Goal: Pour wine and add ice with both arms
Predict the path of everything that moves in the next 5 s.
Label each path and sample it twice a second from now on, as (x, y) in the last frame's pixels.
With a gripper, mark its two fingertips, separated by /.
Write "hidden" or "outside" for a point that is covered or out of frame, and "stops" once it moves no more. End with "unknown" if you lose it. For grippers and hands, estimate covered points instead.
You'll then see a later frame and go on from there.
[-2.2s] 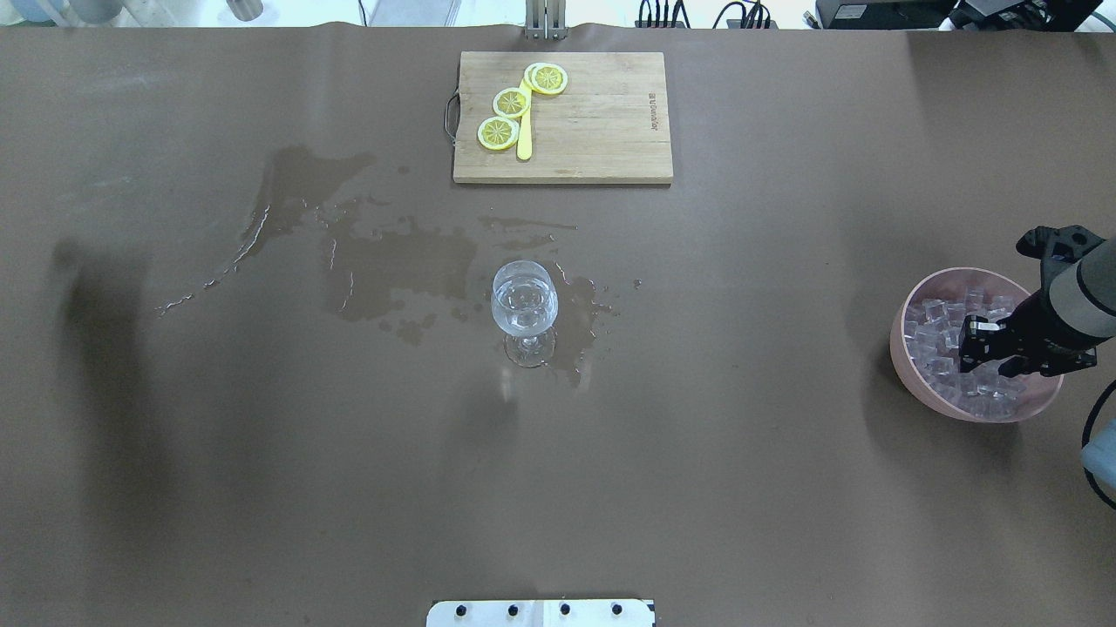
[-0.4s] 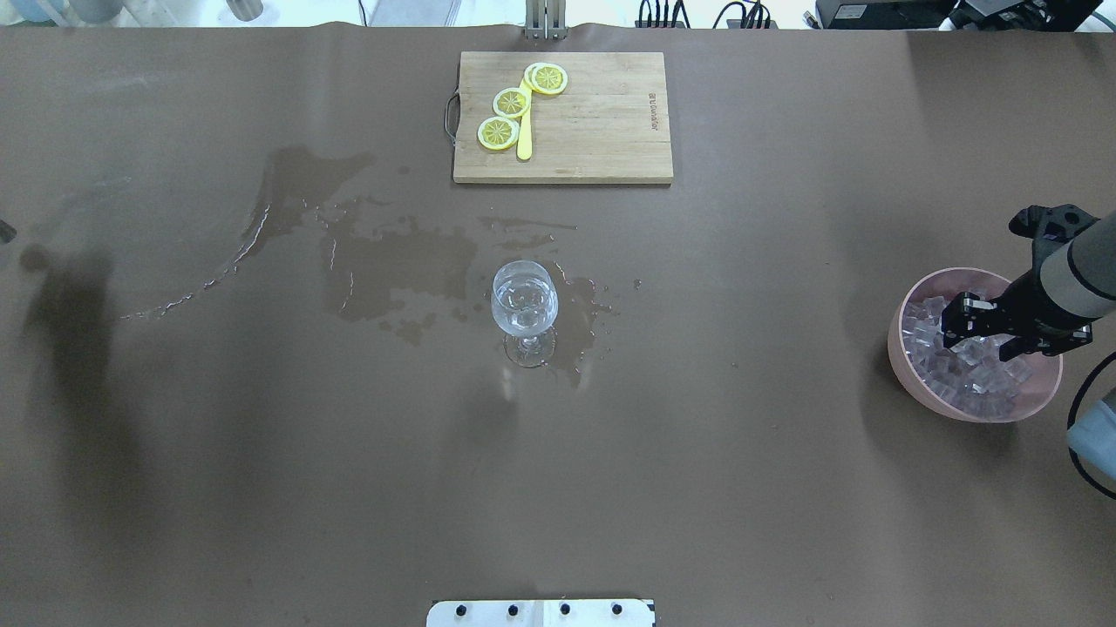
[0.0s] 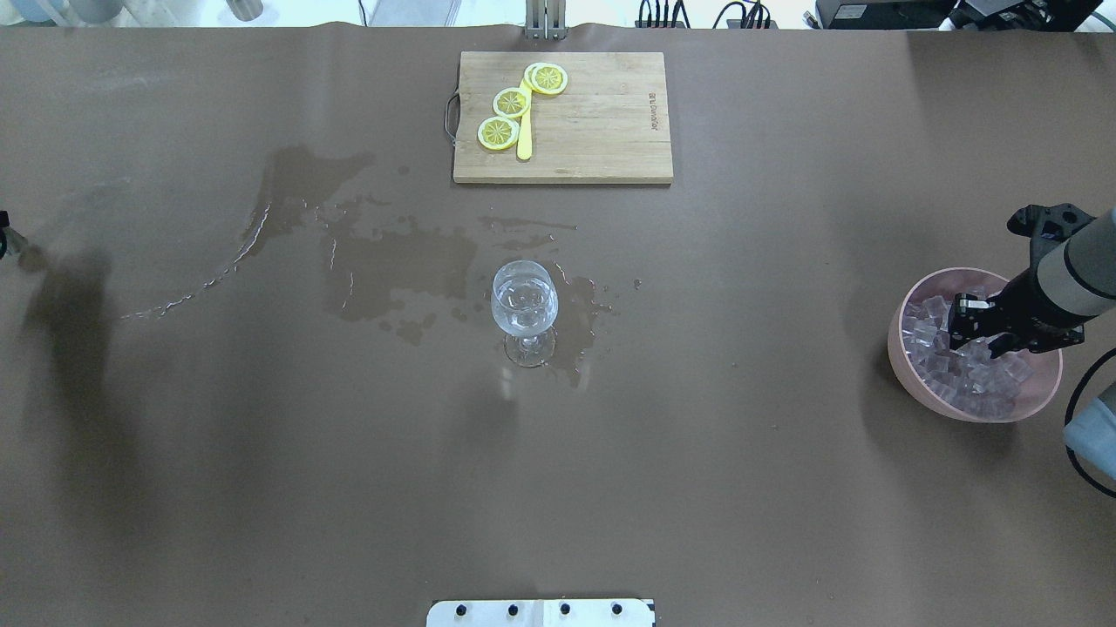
clear ice cube: (975, 350) (972, 344) (971, 323) (945, 274) (916, 217) (852, 139) (740, 152) (657, 179) (608, 207) (576, 238) (546, 268)
steel jigger: (5, 228) (7, 228) (14, 225) (17, 222) (21, 218) (28, 212) (57, 202) (68, 199) stops
robot's left gripper: outside/(4, 217) outside/(5, 220) (3, 221)/(18, 224) (9, 218)/(24, 221) (12, 215)/(27, 219) (10, 215)/(31, 219) outside/(40, 220) outside/(51, 218) (12, 207)/(70, 223) (8, 192)/(64, 205) (9, 161)/(66, 170)
robot's right gripper: (950, 344)/(988, 352) (947, 339)/(980, 346) (947, 315)/(981, 323) (940, 285)/(973, 293) (894, 205)/(926, 214) (832, 118)/(866, 129) (702, 141)/(737, 146) (625, 169)/(662, 172) (583, 197)/(621, 200) (541, 240)/(580, 240) (521, 264)/(559, 263)

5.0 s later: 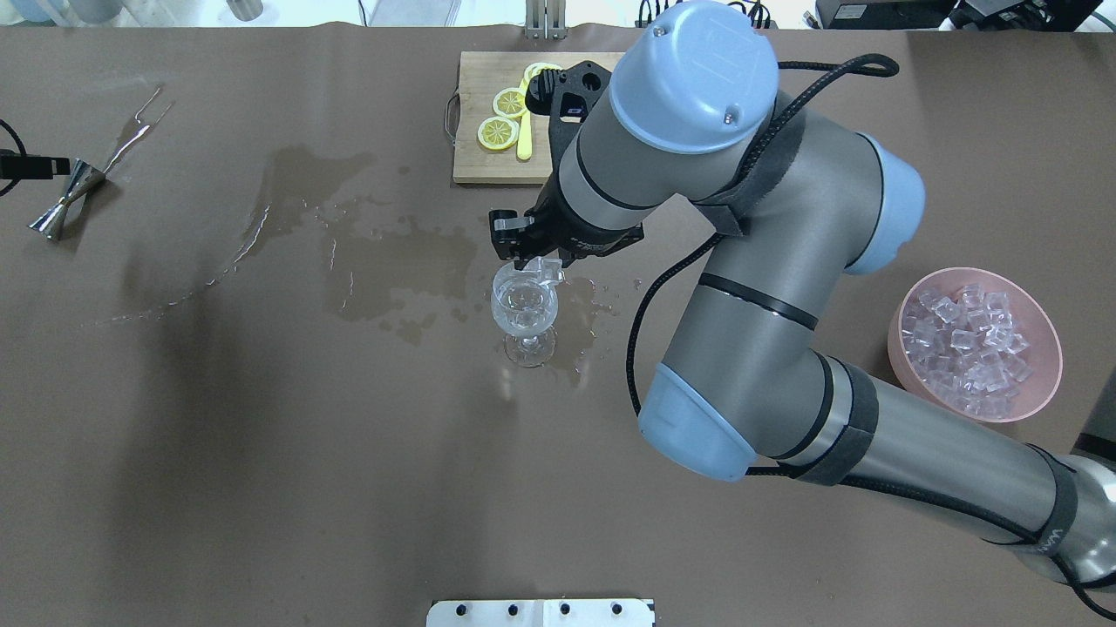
clear ice cube: (544, 270) (532, 270) (527, 284) (523, 299) stops
robot's left gripper: (8, 159)/(66, 168) outside/(45, 154) outside/(37, 163) outside/(30, 174) outside/(13, 179) outside outside outside outside stops
robot's right gripper: (520, 264)/(558, 263) (507, 265)/(545, 263) (501, 266)/(540, 263) (487, 259)/(552, 255) (556, 207)/(623, 203) (710, 195)/(778, 190) (879, 190)/(951, 177) (1016, 175)/(1086, 164) (1106, 196)/outside outside outside

